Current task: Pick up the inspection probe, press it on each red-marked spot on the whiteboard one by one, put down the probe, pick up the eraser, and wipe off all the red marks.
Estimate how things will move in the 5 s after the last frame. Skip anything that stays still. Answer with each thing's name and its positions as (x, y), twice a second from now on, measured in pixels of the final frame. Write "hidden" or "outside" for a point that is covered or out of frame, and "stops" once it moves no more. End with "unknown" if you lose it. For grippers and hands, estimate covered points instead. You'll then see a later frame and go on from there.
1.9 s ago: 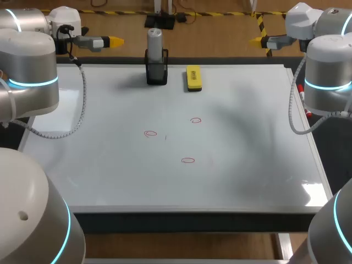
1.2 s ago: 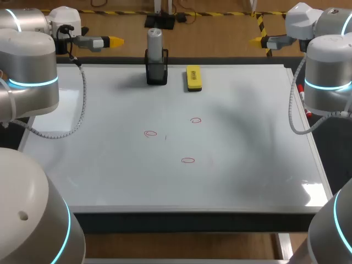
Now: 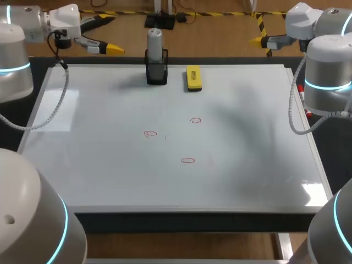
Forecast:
gray inspection probe: (156, 54) (156, 54) (156, 54) (156, 54) (156, 54) (156, 54) (156, 54) (156, 54) (156, 53) (156, 50) (155, 43)
robot's left gripper: (118, 32) (131, 34) (143, 35) (154, 38) (162, 40) (163, 40) (162, 42) (162, 41) (161, 40) (161, 36) (161, 27)

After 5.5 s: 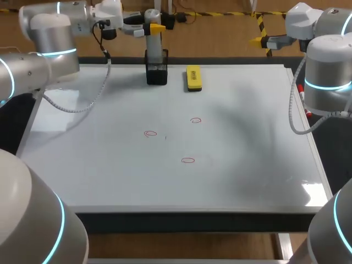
gray inspection probe: (154, 36) (141, 34) (129, 31) (116, 28) (100, 42) (93, 50) stops
robot's left gripper: (159, 20) (157, 12) (144, 6) (119, 11) (101, 24) (94, 32) stops
robot's right gripper: (267, 30) (267, 30) (267, 30) (267, 30) (267, 30) (267, 30) (263, 34) (241, 42) (221, 49) (213, 52) (212, 51)

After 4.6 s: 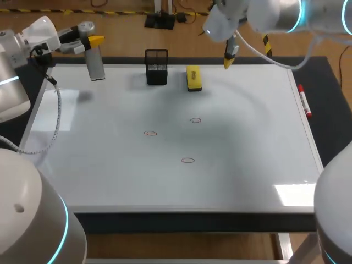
yellow whiteboard eraser: (194, 78) (194, 78) (194, 78) (194, 78) (194, 78) (196, 78) (203, 75) (222, 79) (245, 86) (261, 90) (260, 90)
robot's right gripper: (213, 52) (211, 53) (202, 64) (198, 72) (197, 76) (196, 77) (203, 73) (223, 78) (249, 84) (262, 88) (262, 88)

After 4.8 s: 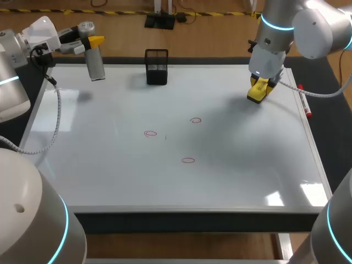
gray inspection probe: (92, 51) (92, 51) (108, 67) (125, 87) (134, 102) (143, 106) (147, 109) (147, 111) (147, 111) (145, 109) (132, 94)
robot's left gripper: (94, 32) (94, 32) (111, 49) (129, 70) (140, 85) (150, 91) (153, 94) (154, 97) (153, 97) (153, 96) (138, 77)

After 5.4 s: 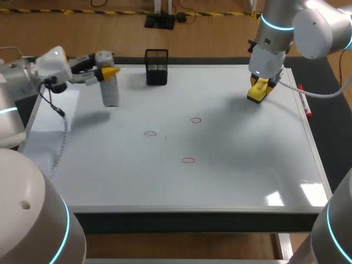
gray inspection probe: (108, 79) (89, 75) (85, 75) stops
yellow whiteboard eraser: (260, 90) (260, 90) (251, 92) (233, 96) (196, 110) (165, 122) (141, 127) (137, 128) (143, 127) (152, 125) (160, 123)
robot's left gripper: (110, 61) (89, 55) stops
robot's right gripper: (262, 88) (262, 88) (262, 88) (235, 95) (196, 107) (164, 121) (141, 125) (137, 127) (143, 126) (156, 125) (163, 122)

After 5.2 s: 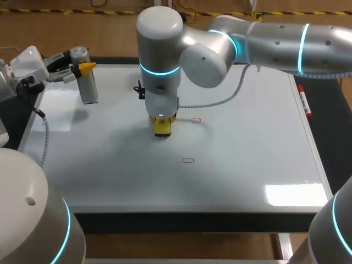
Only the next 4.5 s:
gray inspection probe: (85, 75) (85, 75) (85, 75) (85, 75) (85, 75) (91, 78) (111, 85) (138, 92) (165, 91) (183, 91)
yellow whiteboard eraser: (163, 122) (184, 105) (214, 95) (238, 89) (246, 87) stops
robot's left gripper: (87, 56) (87, 56) (87, 56) (87, 56) (87, 56) (89, 58) (112, 67) (143, 74) (171, 73) (194, 73)
robot's right gripper: (164, 120) (179, 103) (217, 92) (243, 88) (249, 86) stops

